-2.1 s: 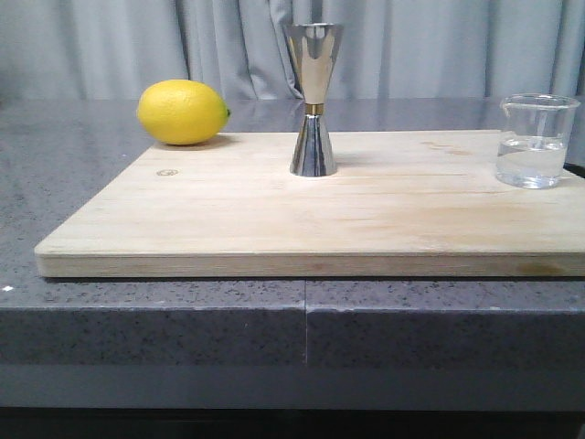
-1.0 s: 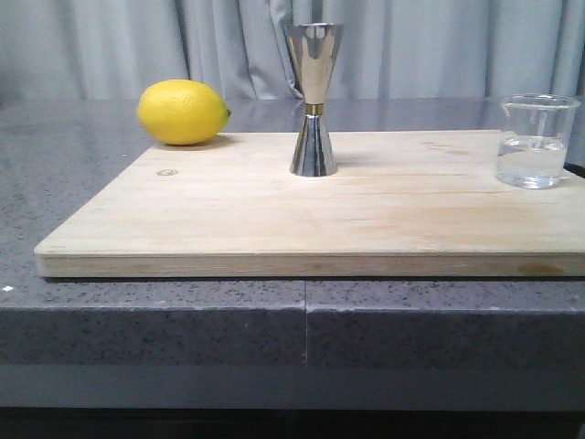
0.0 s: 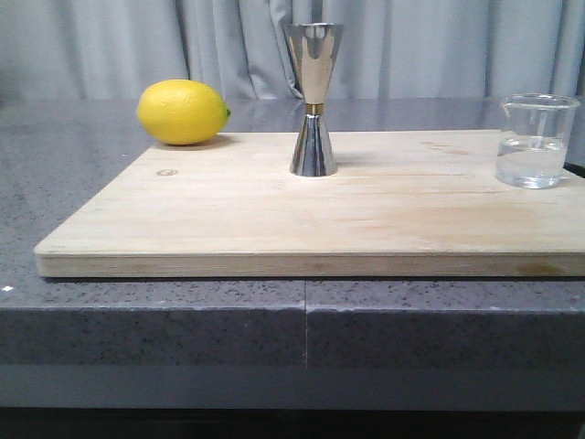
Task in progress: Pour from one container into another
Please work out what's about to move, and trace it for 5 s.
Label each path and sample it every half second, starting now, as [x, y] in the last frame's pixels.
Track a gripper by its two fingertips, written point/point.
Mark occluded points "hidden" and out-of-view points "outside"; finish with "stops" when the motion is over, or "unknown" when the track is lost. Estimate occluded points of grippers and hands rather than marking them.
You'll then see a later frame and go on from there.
robot's left gripper: outside outside outside outside outside [186, 62]/[241, 76] [260, 92]/[319, 107] [307, 105]/[366, 114] [293, 104]/[344, 107] [313, 104]/[362, 108] [313, 104]/[352, 107]

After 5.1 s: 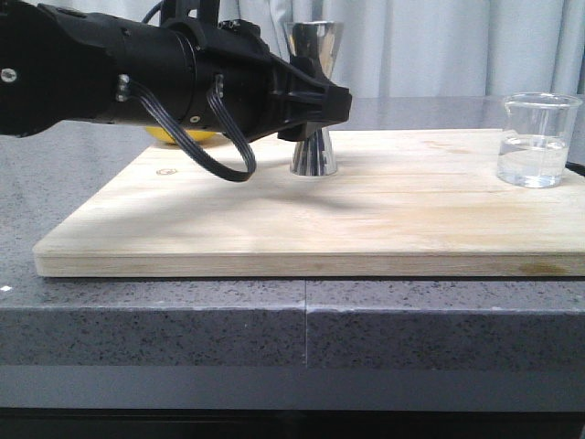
steel jigger: [314, 99] [315, 99] [319, 93] [321, 90] [322, 89] [323, 88] [324, 85] [325, 82] [330, 78] [346, 82] [361, 88]
small glass beaker: [536, 141] [536, 141] [536, 141] [536, 141] [536, 141] [535, 141] [532, 141] [530, 141] [528, 138] [516, 110] [493, 42]
robot's left gripper: [316, 104]/[349, 107] [325, 105]/[339, 107] [328, 97]/[341, 98] [331, 95]/[344, 96] [331, 95]/[344, 95] [332, 95]/[345, 96] [334, 89]/[347, 90] [335, 89]/[348, 90] [340, 84]/[353, 85] [357, 92]/[370, 93] [369, 100]/[383, 102]
robot's right gripper: outside outside outside [546, 149]/outside [520, 145]/outside [501, 137]/[570, 132] [495, 135]/[556, 131] [502, 132]/[549, 129] [503, 130]/[547, 127] [501, 107]/[545, 104] [470, 39]/[511, 33]

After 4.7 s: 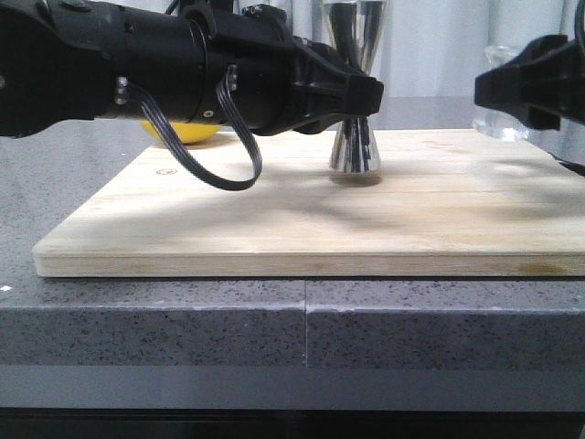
steel jigger: [355, 86] [365, 89] [375, 91] [383, 91] [388, 92] [392, 93] [394, 95] stops
small glass beaker: [508, 93] [484, 7] hidden hidden hidden hidden hidden hidden hidden hidden hidden
robot's left gripper: [365, 96]/[378, 97] [375, 100]/[389, 101] [385, 102]/[398, 103] [392, 102]/[405, 104] [395, 105]/[409, 106] [401, 103]/[414, 105] [402, 105]/[415, 107] [405, 109]/[418, 111] stops
robot's right gripper: [490, 85]/[532, 81] outside outside outside outside outside outside outside outside outside outside

